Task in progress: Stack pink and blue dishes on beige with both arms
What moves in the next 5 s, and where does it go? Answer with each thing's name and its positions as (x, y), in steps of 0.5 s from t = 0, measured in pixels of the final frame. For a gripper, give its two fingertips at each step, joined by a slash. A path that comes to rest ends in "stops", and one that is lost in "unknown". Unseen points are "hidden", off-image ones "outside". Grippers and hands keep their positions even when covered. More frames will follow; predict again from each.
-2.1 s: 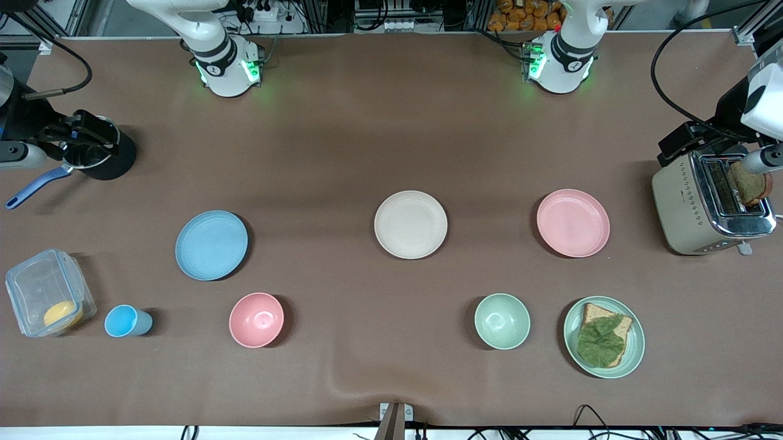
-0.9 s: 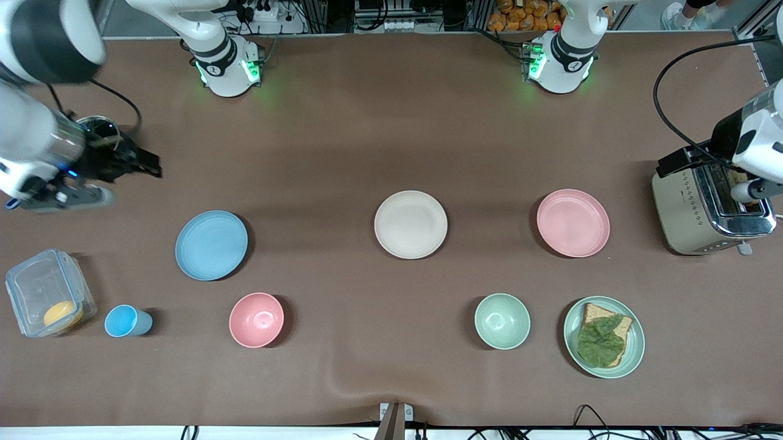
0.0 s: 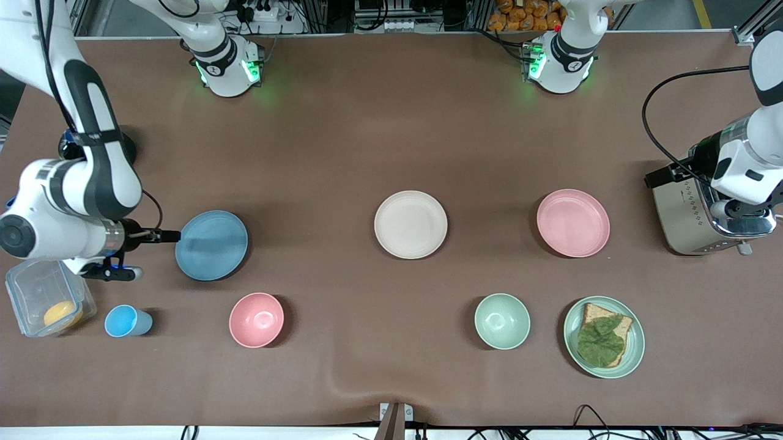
blue plate: (212, 244) (212, 244) (212, 244) (206, 244) (203, 243) (210, 240) (211, 240) (216, 232) (222, 224) stops
pink plate: (573, 222) (573, 222) (573, 222) (573, 222) (573, 222) (573, 222) (573, 222) (573, 222) (573, 222) (572, 227) (570, 239)
robot's left gripper: (649, 184)/(690, 170) (645, 185)/(687, 171) (648, 185)/(689, 171) (649, 186)/(691, 171) (649, 186)/(691, 172) (636, 202)/(675, 188) (613, 219)/(649, 208) (603, 224)/(631, 213) (598, 230)/(621, 221) (602, 228)/(610, 225) (604, 229)/(607, 228)
robot's right gripper: (145, 234)/(178, 235) (163, 237)/(193, 238) (174, 241)/(196, 242) (185, 245)/(185, 245) (170, 238)/(170, 238) (180, 236)/(180, 236) (181, 236)/(181, 236) (174, 239)/(174, 239) (192, 224)/(192, 224) (202, 216)/(202, 216) (200, 216)/(200, 216)

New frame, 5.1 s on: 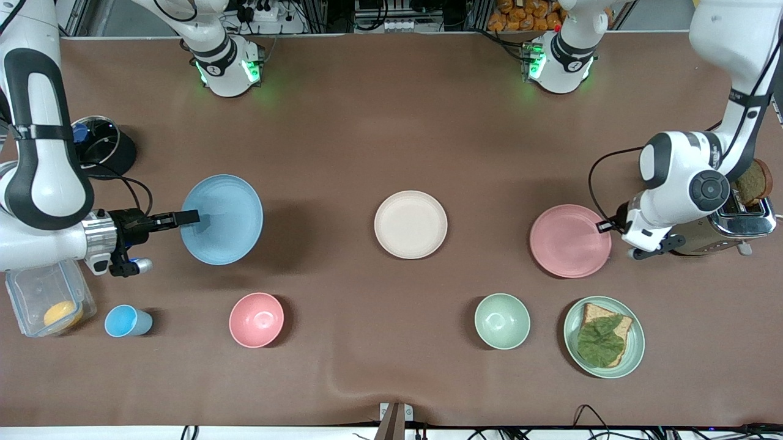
blue plate: (223, 219) (221, 220) (220, 220) (220, 220) (219, 220) (219, 220) (219, 220) (219, 220) (221, 219) (240, 220) (299, 224)
pink plate: (570, 241) (519, 217) (470, 202) (440, 201) (420, 202) (412, 203) (410, 212) (409, 219) stops
robot's left gripper: (603, 228)/(604, 228) (556, 207)/(558, 207) (505, 193)/(507, 192) (475, 196)/(477, 196) (454, 199)/(456, 199) (444, 200)/(446, 200) (442, 210)/(443, 210) (444, 217)/(446, 217) (440, 221)/(449, 220) (458, 246)/(490, 241) (557, 249)/(597, 237)
robot's right gripper: (200, 216)/(200, 216) (199, 216)/(199, 216) (198, 216)/(198, 216) (198, 216)/(198, 216) (198, 216)/(198, 216) (198, 216)/(198, 216) (198, 216)/(198, 216) (198, 216)/(198, 216) (198, 216)/(198, 216) (211, 217)/(211, 217) (269, 220)/(269, 220)

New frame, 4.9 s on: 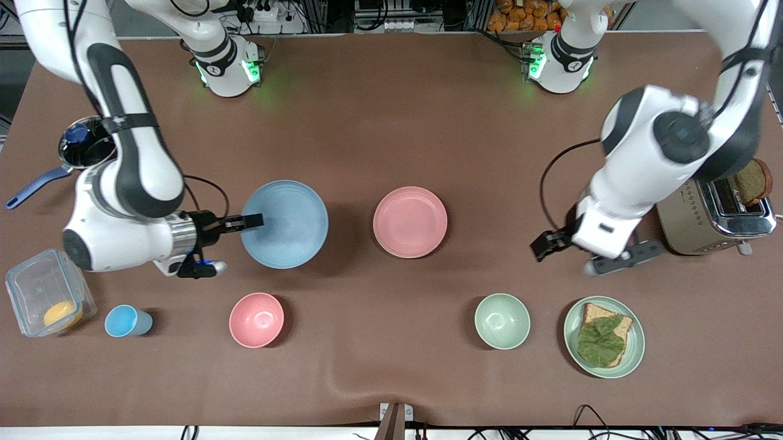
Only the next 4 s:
blue plate: (284, 224) (356, 225) (396, 223) (412, 222) stops
robot's left gripper: (540, 257)/(578, 246) (574, 188)/(622, 173) (567, 179)/(617, 166) (606, 185)/(659, 175) (657, 184)/(709, 173) (665, 175)/(717, 163) (678, 176)/(731, 165) (676, 180)/(730, 171) (669, 176)/(722, 170)
robot's right gripper: (257, 219)/(257, 219) (327, 217)/(327, 217) (372, 211)/(372, 211) (385, 210)/(385, 210) (373, 213)/(386, 215) (326, 212)/(358, 216) (219, 227)/(254, 226) (112, 201)/(152, 194) (58, 168)/(108, 160)

